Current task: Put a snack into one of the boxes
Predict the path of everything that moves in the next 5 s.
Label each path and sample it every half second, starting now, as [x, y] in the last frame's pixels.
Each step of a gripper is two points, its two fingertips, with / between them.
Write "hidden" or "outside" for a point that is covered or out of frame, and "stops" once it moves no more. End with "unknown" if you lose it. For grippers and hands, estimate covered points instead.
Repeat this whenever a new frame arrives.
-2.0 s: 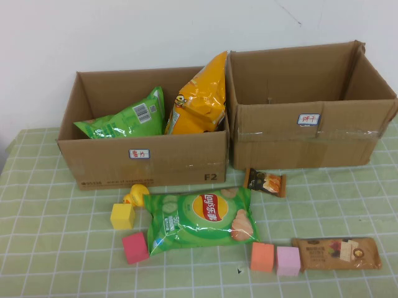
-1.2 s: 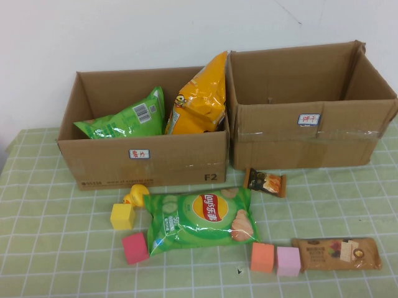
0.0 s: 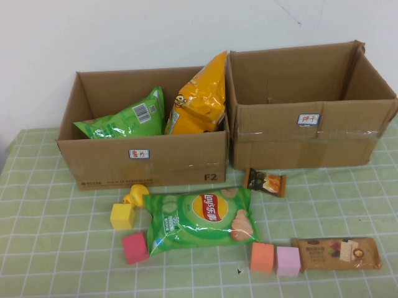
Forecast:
left gripper: outside outside outside outside outside outside [59, 208]/[81, 232] [139, 209]/[159, 242] [153, 205]/[172, 240] [157, 206]/[172, 233] [161, 208]/[172, 226]

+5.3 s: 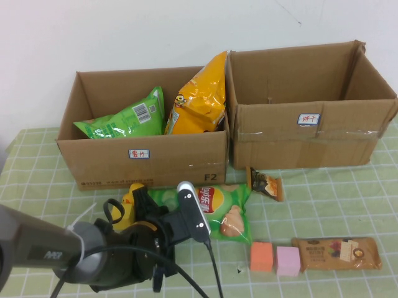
green Lay's chip bag: [198, 211] [195, 153] [192, 94] [112, 2] [123, 39] [132, 64] [142, 90] [144, 95] stops
small black and orange snack packet: [265, 184] [267, 188] [270, 192] stops
left gripper: [164, 209]/[172, 222] [157, 158]/[168, 168] [151, 107]/[164, 114] [80, 30]/[92, 35] [98, 57]/[110, 64] [92, 55]/[122, 68] [85, 53]/[133, 72] [115, 111]/[149, 140] [41, 194]/[74, 224] outside outside

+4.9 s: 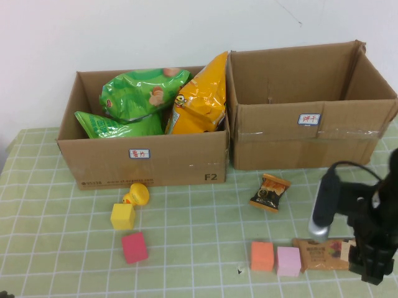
long brown biscuit packet: [337, 253] [337, 253] [337, 253] [337, 254] [337, 254] [337, 254] [337, 254] [337, 254] [337, 254] [338, 256] [347, 244]
right gripper: [353, 262]/[357, 227] [341, 264]/[345, 228] [329, 257]/[334, 226] [325, 258]/[329, 227] [315, 265]/[320, 234] [316, 270]/[321, 236] [313, 268]/[318, 236] [311, 268]/[317, 236] [310, 270]/[316, 238] [311, 271]/[316, 242] [318, 256]/[324, 229]

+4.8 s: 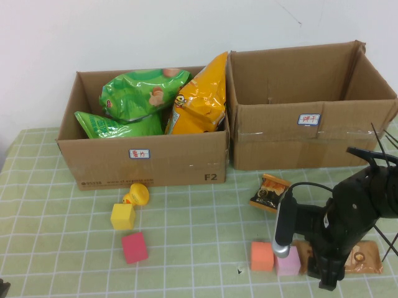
long brown biscuit packet: [338, 257] [360, 223] [370, 167] [374, 96] [326, 65] [288, 52] [290, 68] [291, 96] hidden hidden hidden
right gripper: [311, 271]/[316, 243] [329, 233]/[335, 208] [340, 170]/[348, 149] [346, 91]/[356, 73] [305, 61]/[317, 46] [272, 55]/[283, 39] [273, 54]/[292, 37] [271, 55]/[302, 38] [266, 80]/[296, 66] [261, 154]/[290, 148] [259, 186]/[287, 183]

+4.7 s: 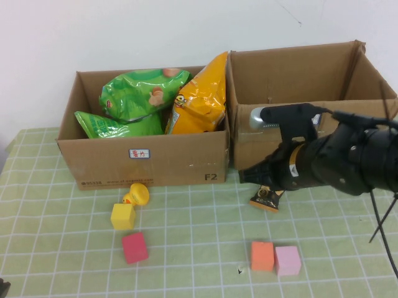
small black and orange snack packet: [270, 192] [270, 192] [270, 192] [270, 192] [272, 194] [275, 194] [278, 193] stops
right gripper: [259, 184]/[287, 181] [259, 187]/[287, 185] [258, 191]/[287, 190] [253, 192]/[284, 192] [257, 198]/[286, 195] [260, 199]/[287, 195] [264, 195]/[290, 192] [264, 190]/[293, 188] [261, 194]/[291, 189] [260, 196]/[291, 191] [261, 197]/[290, 191]

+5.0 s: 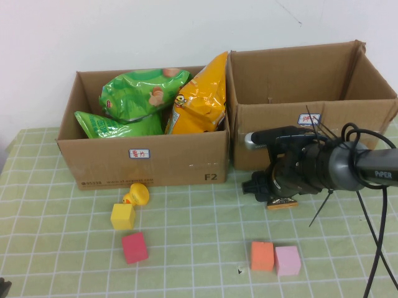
small black and orange snack packet: [280, 192] [281, 193] [283, 193] [285, 192] [289, 191] [297, 182] [305, 174] [298, 109] [280, 47] [272, 45] hidden
right gripper: [261, 197]/[290, 191] [263, 197]/[292, 191] [265, 196]/[294, 191] [268, 197]/[296, 191] [275, 195]/[301, 190] [283, 186]/[308, 180] [292, 176]/[316, 171] [287, 112]/[310, 106] [271, 51]/[292, 43] [260, 48]/[289, 41] [268, 41]/[306, 36]

